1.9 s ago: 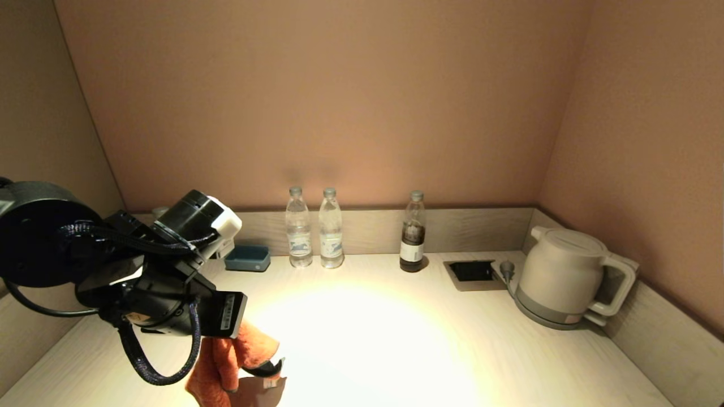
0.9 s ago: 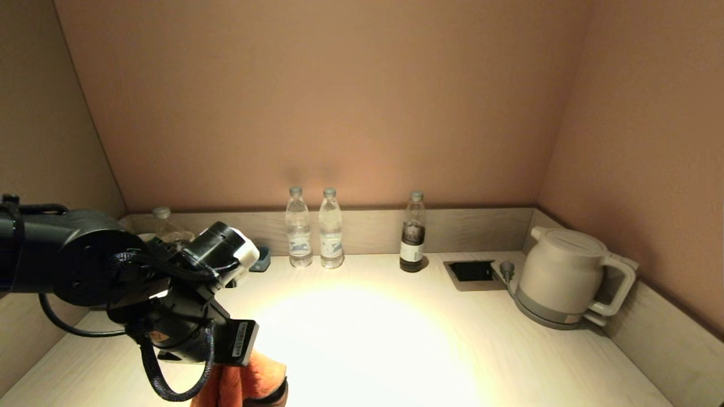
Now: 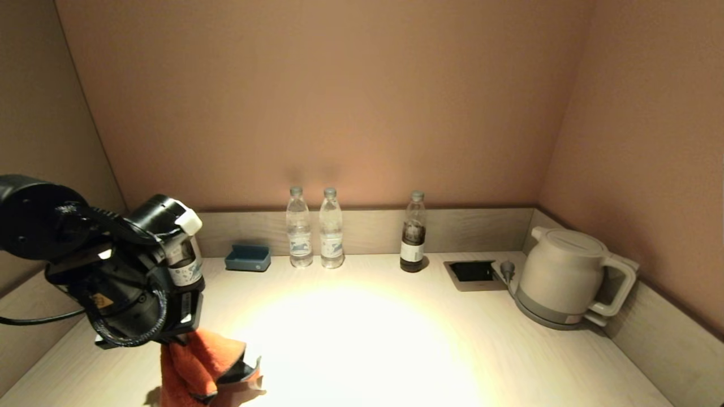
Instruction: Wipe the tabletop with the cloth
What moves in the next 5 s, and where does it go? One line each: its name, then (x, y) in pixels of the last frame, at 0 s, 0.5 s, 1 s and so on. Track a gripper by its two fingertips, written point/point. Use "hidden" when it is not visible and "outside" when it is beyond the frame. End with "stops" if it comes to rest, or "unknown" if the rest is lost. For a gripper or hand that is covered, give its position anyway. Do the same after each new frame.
orange cloth: (201, 374) (123, 366) (84, 357) (55, 346) (68, 352) stops
robot's left gripper: (187, 337)/(189, 337) (105, 325)/(108, 325) (66, 312)/(68, 311) (42, 295)/(45, 294) (59, 304)/(61, 304) (58, 312)/(60, 311) (59, 301)/(61, 301) (60, 310)/(62, 309) (64, 322)/(66, 322) (49, 332)/(86, 318) (35, 332)/(94, 313)

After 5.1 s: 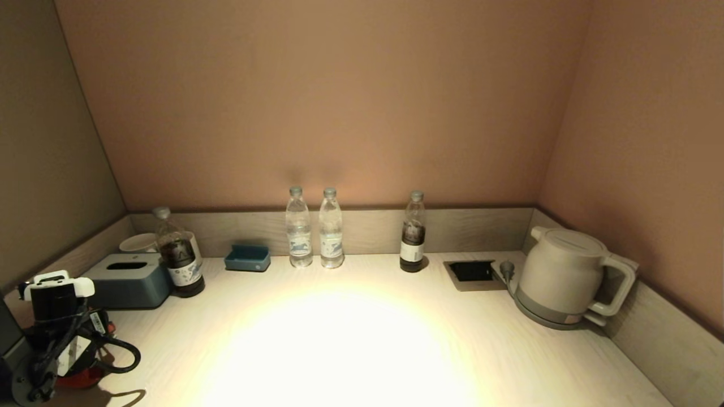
robot's left gripper: (35, 330)/(97, 311) (38, 331)/(105, 307) (62, 304)/(126, 269) (80, 302)/(140, 262) (94, 292)/(149, 267) (76, 286)/(131, 287) (33, 275)/(103, 277) (8, 274)/(41, 276) outside outside outside

